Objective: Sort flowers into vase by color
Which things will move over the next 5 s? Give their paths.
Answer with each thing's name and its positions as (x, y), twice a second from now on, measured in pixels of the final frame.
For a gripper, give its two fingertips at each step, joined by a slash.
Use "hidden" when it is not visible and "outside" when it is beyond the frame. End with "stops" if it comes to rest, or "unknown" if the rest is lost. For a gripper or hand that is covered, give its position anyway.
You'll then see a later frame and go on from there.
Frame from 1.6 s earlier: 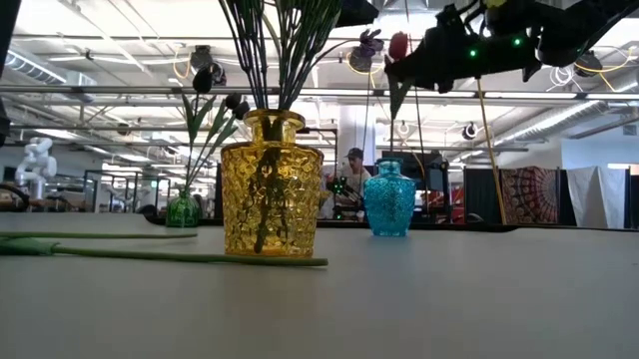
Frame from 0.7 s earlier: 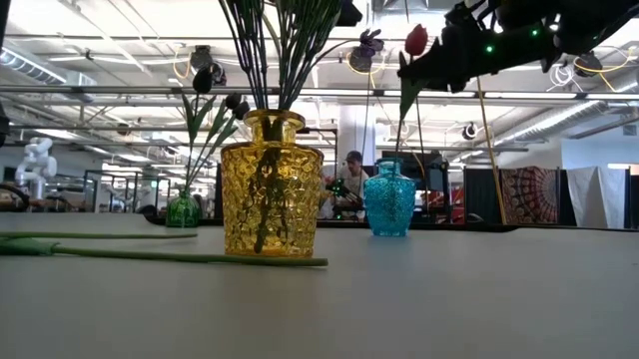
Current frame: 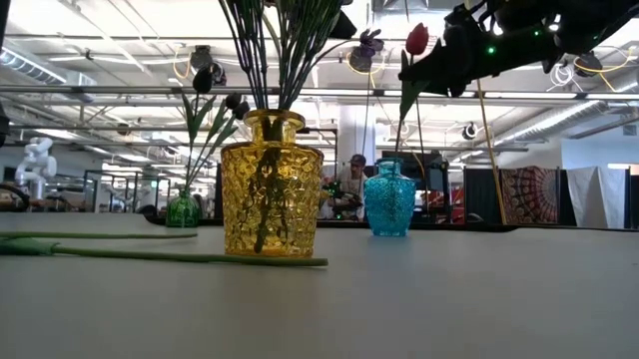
robot's left gripper: (349, 37)/(353, 32) (341, 45)/(345, 42) (290, 53)/(292, 50) (205, 82)/(204, 79) (177, 66)/(171, 64) (136, 82)/(126, 80) (90, 111)/(73, 106) (83, 65)/(53, 56) outside outside outside
robot's right gripper: (399, 78)/(404, 88) (410, 82)/(412, 93) (433, 77)/(428, 91) (431, 81)/(427, 95) (430, 80)/(426, 94) (469, 83)/(451, 116) (489, 48)/(454, 89) stops

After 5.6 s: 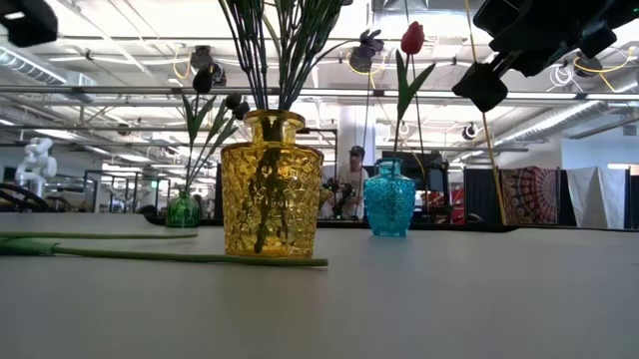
red tulip with green leaves: (85, 235) (85, 235) (85, 235) (86, 235) (88, 235) (89, 235) (60, 233) hidden (36, 48) (110, 12) hidden

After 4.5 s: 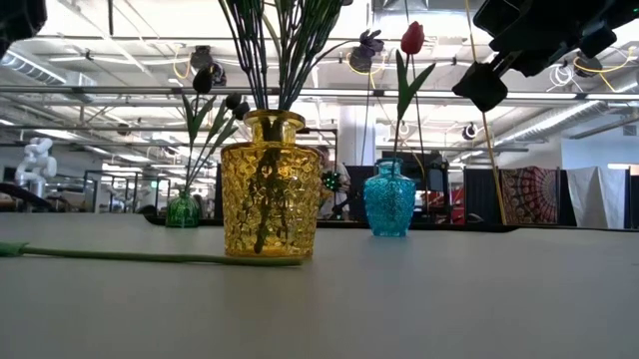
red tulip with green leaves: (110, 12) hidden hidden hidden hidden hidden (326, 35) (342, 36) (364, 42) (370, 43) (378, 43)
robot's left gripper: outside outside outside outside outside outside outside (346, 21)/(347, 20) (368, 31)/(369, 30) (378, 19)/(379, 18) (379, 35)/(380, 34)

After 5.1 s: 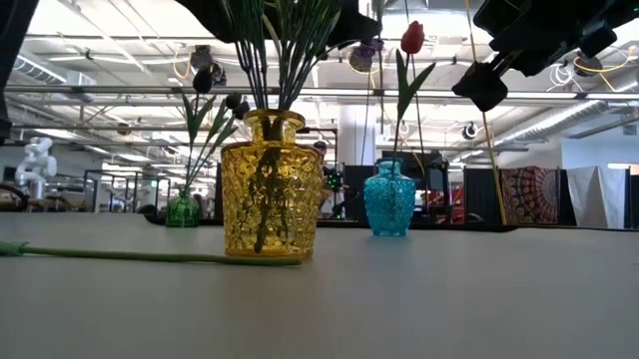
red tulip with green leaves: (379, 42) (383, 51) (386, 60) (388, 67) (389, 76) (389, 96) (390, 116) (398, 115) (406, 114) stops
robot's left gripper: (381, 30)/(382, 30) (384, 40)/(385, 40) (387, 50)/(388, 49) (388, 57)/(389, 56) (388, 64)/(389, 64) (385, 73)/(392, 68) (368, 95)/(376, 93) (309, 75)/(313, 71) (205, 99)/(202, 93) (137, 92)/(130, 85) (70, 64)/(49, 50)

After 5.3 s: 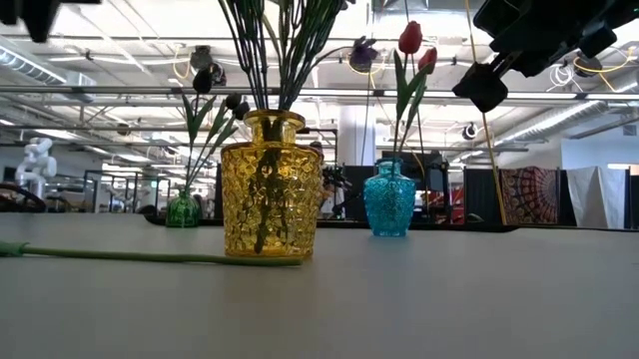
robot's left gripper: (40, 45)/(9, 28) outside outside outside outside (21, 155)/outside (21, 192)/outside outside outside outside outside

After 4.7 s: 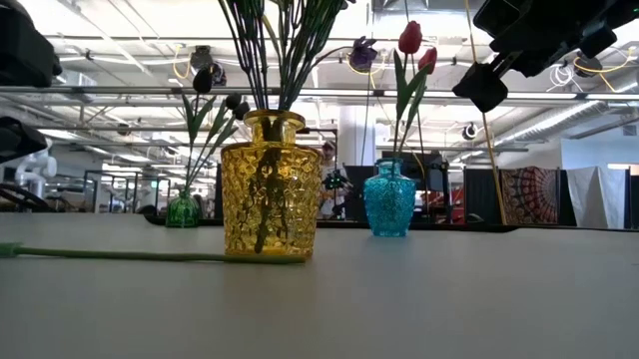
flower with thick green stem: (120, 255) (120, 255) (120, 255) (118, 255) (115, 252) (111, 254) (105, 264) hidden hidden hidden hidden

